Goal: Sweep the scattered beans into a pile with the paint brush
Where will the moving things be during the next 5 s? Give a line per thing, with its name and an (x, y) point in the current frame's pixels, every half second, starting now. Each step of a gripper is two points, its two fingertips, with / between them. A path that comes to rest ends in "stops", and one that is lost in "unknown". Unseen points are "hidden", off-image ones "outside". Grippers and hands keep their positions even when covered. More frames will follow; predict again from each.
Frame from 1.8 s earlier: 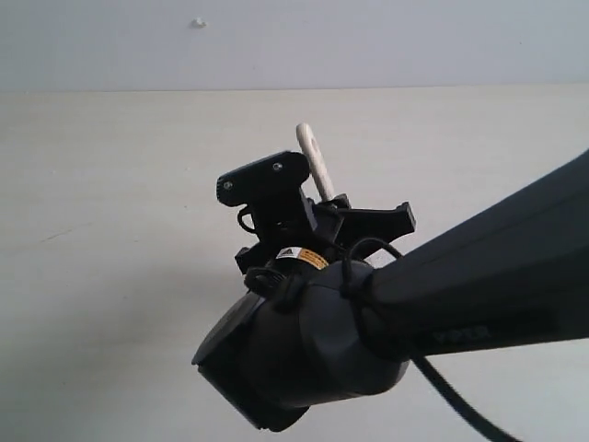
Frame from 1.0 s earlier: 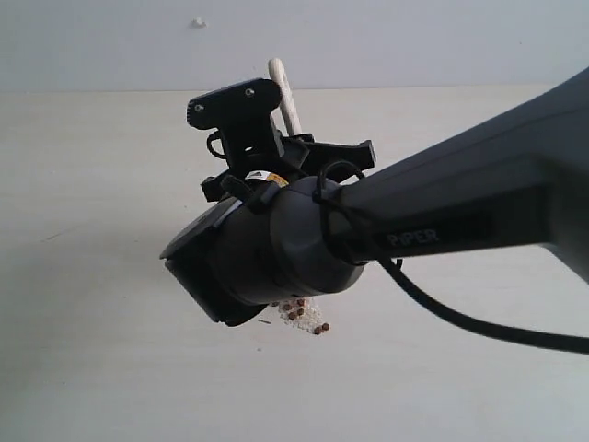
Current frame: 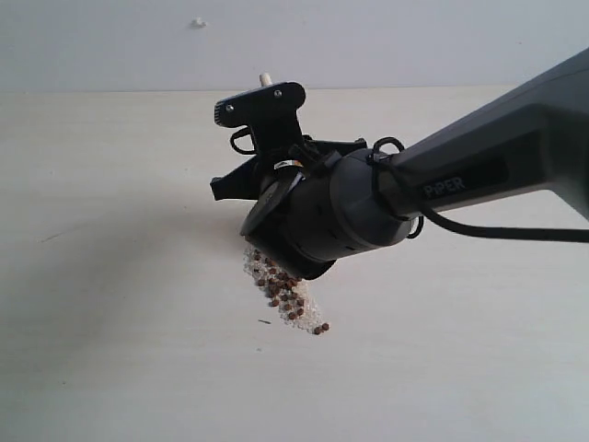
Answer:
wooden-handled paint brush: (283, 173) (320, 177) (304, 249) (310, 248) (322, 235) (322, 212) (313, 189) hidden (204, 262) (251, 294) (254, 284)
robot's right gripper: (282, 156)/(293, 153) (314, 147)/(326, 141) (296, 212)/(309, 209) (300, 219)/(313, 218) (320, 202)/(334, 204) (312, 181)/(324, 185) (303, 150)/(317, 152) (236, 84)/(248, 74) (159, 251)/(162, 236) (221, 283)/(223, 275) (214, 258)/(216, 251)

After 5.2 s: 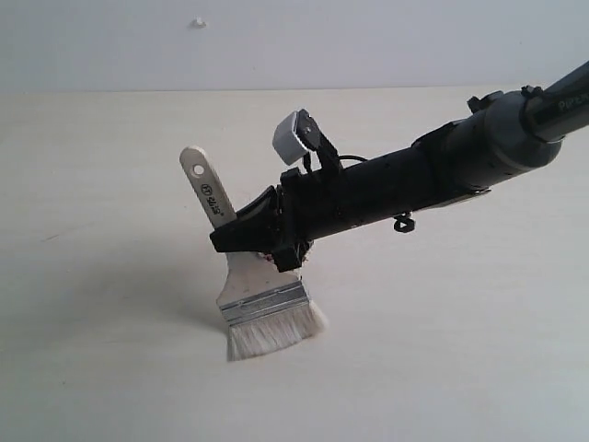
wooden-handled paint brush: (252, 274) (252, 261) (252, 248) (253, 230) (256, 192) (260, 153) (274, 154) (282, 161) (283, 149) (327, 102) (383, 124)
robot's right gripper: (214, 245)/(217, 238) (214, 215)/(218, 209) (190, 180)/(193, 172) (213, 198)/(215, 190) (235, 103)/(241, 96) (221, 120)/(225, 113) (259, 138)/(261, 133) (258, 140)/(261, 136) (256, 122)/(259, 118) (283, 61)/(288, 57) (380, 105)/(390, 104)

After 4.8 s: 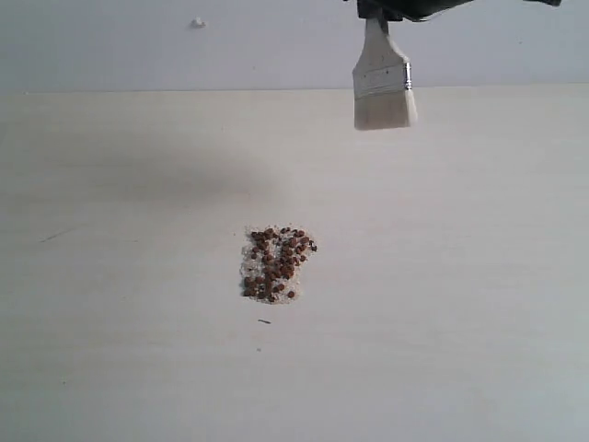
wooden-handled paint brush: (379, 61) (388, 219) (381, 294) (361, 317) (353, 317) (360, 304) (369, 299) (376, 301) stops
robot's right gripper: (364, 11)/(373, 11) (359, 176)/(368, 178) (352, 253)/(361, 256) (323, 268)/(330, 272) (323, 269)/(330, 273) (332, 256)/(339, 260) (342, 258)/(359, 265) (386, 189)/(412, 193) (497, 118)/(497, 118) outside outside

